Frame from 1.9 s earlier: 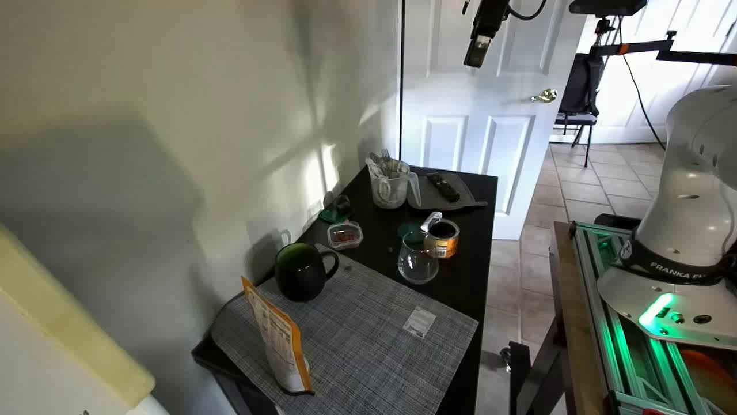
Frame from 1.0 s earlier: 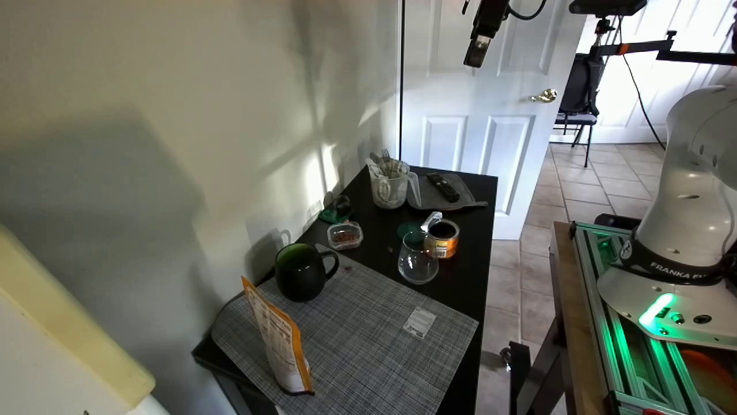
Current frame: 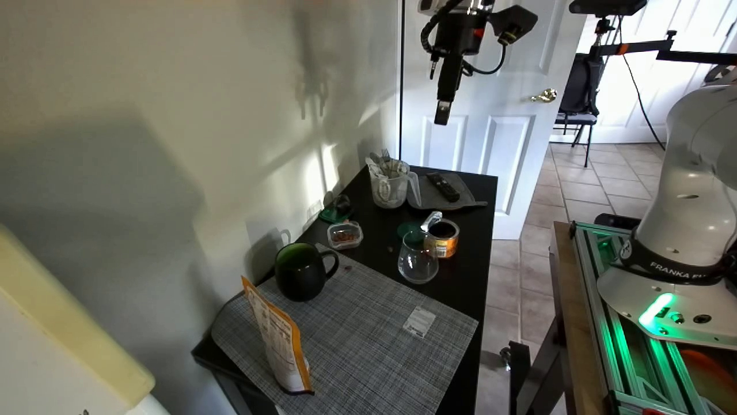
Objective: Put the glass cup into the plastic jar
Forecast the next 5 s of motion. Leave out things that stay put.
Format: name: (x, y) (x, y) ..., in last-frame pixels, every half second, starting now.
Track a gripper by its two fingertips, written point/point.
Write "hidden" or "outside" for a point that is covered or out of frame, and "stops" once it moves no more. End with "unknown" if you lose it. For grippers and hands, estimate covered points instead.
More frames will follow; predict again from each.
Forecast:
gripper: (442, 120)/(441, 126) (436, 136)/(435, 141) (435, 150)/(434, 156) (426, 179)/(418, 186) (422, 175)/(410, 179) (424, 182)/(413, 188) (436, 197)/(428, 206) (431, 215)/(427, 226) (420, 224)/(417, 237) (417, 235)/(415, 243) (420, 241)/(420, 242)

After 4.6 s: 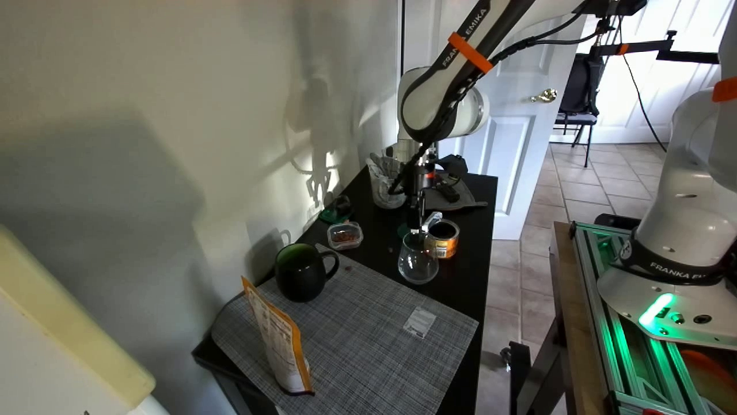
clear glass cup: (418, 258) (409, 243) (400, 228) (393, 210) (420, 157) (438, 137) (433, 133) (418, 133) (403, 133) (395, 149) (391, 157)
gripper: (417, 236)/(416, 243) (419, 242)/(419, 242) (416, 236)/(416, 237) (405, 194)/(405, 195) (432, 145)/(431, 145) (460, 123)/(459, 122) (459, 117)/(458, 117) (451, 101)/(449, 101) (420, 117)/(418, 118) (409, 138)/(408, 138) (406, 143)/(404, 144)

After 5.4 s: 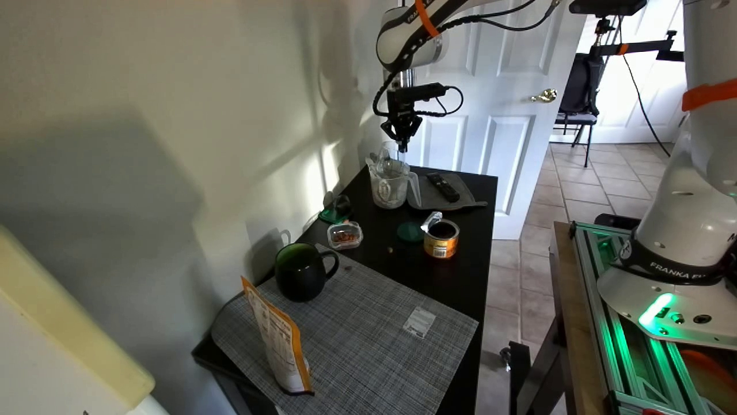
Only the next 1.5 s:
gripper: (405, 152)/(404, 152) (405, 155)/(404, 156) (410, 156)/(402, 159) (416, 128)/(394, 135)

